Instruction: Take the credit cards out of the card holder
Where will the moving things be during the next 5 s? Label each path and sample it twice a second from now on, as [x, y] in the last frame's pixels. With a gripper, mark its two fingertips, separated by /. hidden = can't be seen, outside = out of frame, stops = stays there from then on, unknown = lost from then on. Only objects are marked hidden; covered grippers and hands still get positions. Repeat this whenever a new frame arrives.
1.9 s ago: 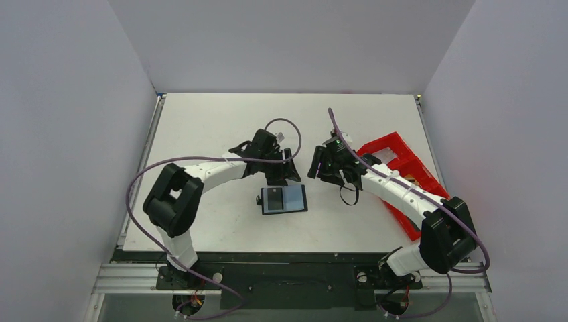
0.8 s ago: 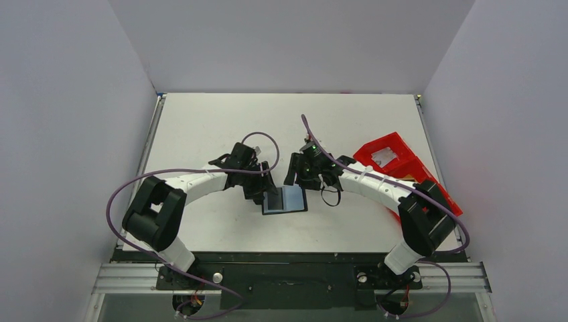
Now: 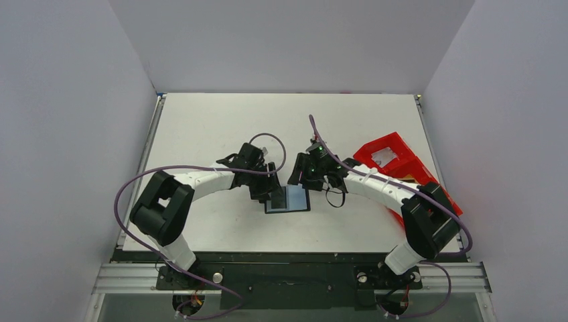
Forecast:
black credit card: [279, 198] [279, 198] [281, 197] [282, 197] [284, 197] [284, 197] [284, 197] [285, 197] [288, 197] [292, 196] [297, 196]
right gripper: [288, 183]/[303, 188] [289, 188]/[301, 193] [289, 191]/[299, 196] [290, 192]/[298, 197] [290, 192]/[298, 197] [291, 192]/[297, 197] [291, 193]/[295, 197] [292, 193]/[296, 197] [295, 193]/[298, 197] [299, 193]/[301, 196] [304, 192]/[305, 196]

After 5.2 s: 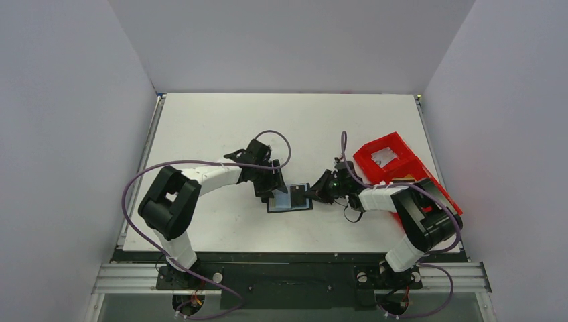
black credit card: [298, 196] [302, 193] [300, 185] [299, 178] [299, 171] [301, 165] [308, 165] [316, 167] [324, 168] [368, 190] [415, 220]
left gripper: [271, 197]/[288, 192] [276, 187]/[292, 183] [282, 182]/[293, 178] [287, 177]/[294, 173] [292, 172]/[295, 167] [295, 167]/[298, 161] [289, 170]/[294, 164] [280, 176]/[289, 169] [271, 182]/[284, 174] [271, 187]/[285, 180] [273, 189]/[288, 185]
right gripper: [305, 192]/[307, 196] [308, 189]/[310, 191] [307, 182]/[309, 185] [306, 175]/[308, 178] [305, 168]/[307, 172] [302, 165]/[304, 170] [309, 166]/[311, 170] [318, 167]/[320, 171] [328, 169]/[330, 173] [367, 188]/[371, 191] [409, 212]/[415, 213]

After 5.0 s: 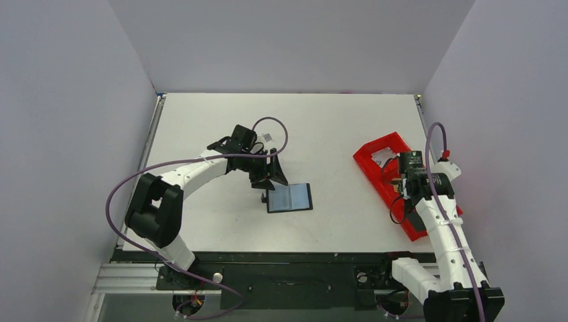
left gripper: [273, 189]/[288, 185] [273, 189]/[288, 185] [273, 190]/[288, 186] [274, 191]/[289, 187] [274, 191]/[289, 187] [270, 189]/[285, 185] [255, 186]/[271, 181] [241, 186]/[258, 180] stops
right gripper: [409, 212]/[415, 213] [409, 196]/[420, 200] [408, 193]/[419, 197] [406, 194]/[418, 198] [406, 190]/[417, 195] [376, 174]/[388, 179] [321, 169]/[334, 174] [284, 184]/[299, 186] [273, 196]/[285, 197] [276, 197]/[286, 198] [281, 197]/[289, 198]

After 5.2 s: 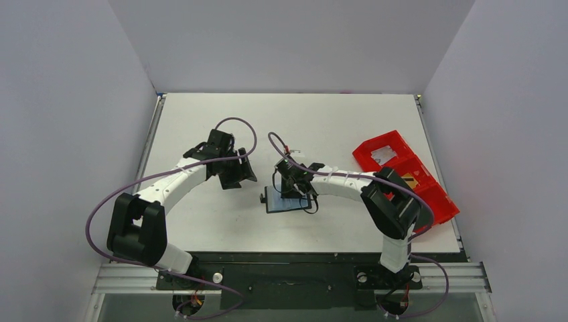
left gripper: [240, 188]/[257, 181] [258, 195]/[273, 188] [261, 194]/[276, 188] [264, 194]/[279, 187] [266, 194]/[281, 187] [269, 193]/[284, 187] [274, 193]/[289, 187] [280, 193]/[294, 186] [286, 191]/[299, 184] [289, 190]/[301, 183] [289, 188]/[303, 181]
right gripper: [282, 197]/[290, 197] [281, 194]/[288, 197] [280, 194]/[287, 197] [279, 194]/[287, 197] [280, 194]/[289, 197] [283, 195]/[294, 198] [287, 195]/[299, 199] [293, 190]/[305, 194] [299, 187]/[310, 192] [296, 189]/[306, 196] [287, 191]/[294, 203]

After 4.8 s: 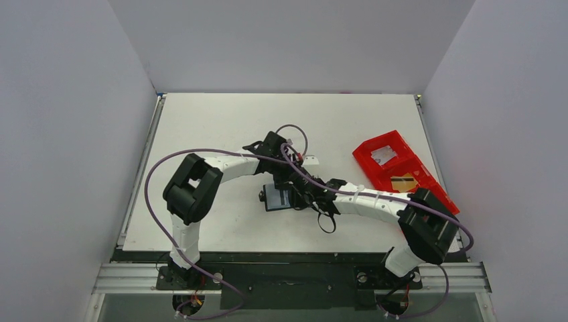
left gripper: [289, 189]/[303, 181] [289, 188]/[303, 181] [290, 185]/[303, 178] [283, 188]/[295, 181] [274, 192]/[284, 187] [267, 196]/[275, 192] [265, 197]/[272, 195] [266, 197]/[274, 195] stops

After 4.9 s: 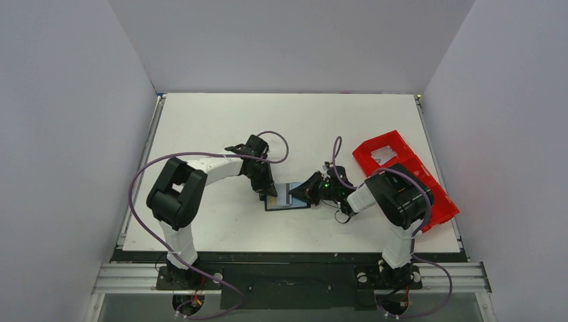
silver card with black stripe: [283, 194] [285, 194] [286, 195] [287, 195] [287, 195] [287, 195] [291, 194] [293, 194] stops
left gripper: [270, 197]/[277, 196] [270, 197]/[278, 196] [270, 197]/[278, 196] [270, 197]/[278, 196] [270, 197]/[278, 196] [270, 197]/[278, 196] [268, 197]/[276, 196] [264, 199]/[270, 196] [263, 199]/[267, 197] [277, 185]/[283, 183] [281, 192]/[287, 191]
right gripper: [289, 191]/[293, 195] [291, 191]/[295, 196] [292, 190]/[295, 194] [293, 190]/[296, 194] [294, 190]/[296, 194] [295, 191]/[298, 195] [299, 190]/[302, 194] [301, 190]/[303, 194] stops

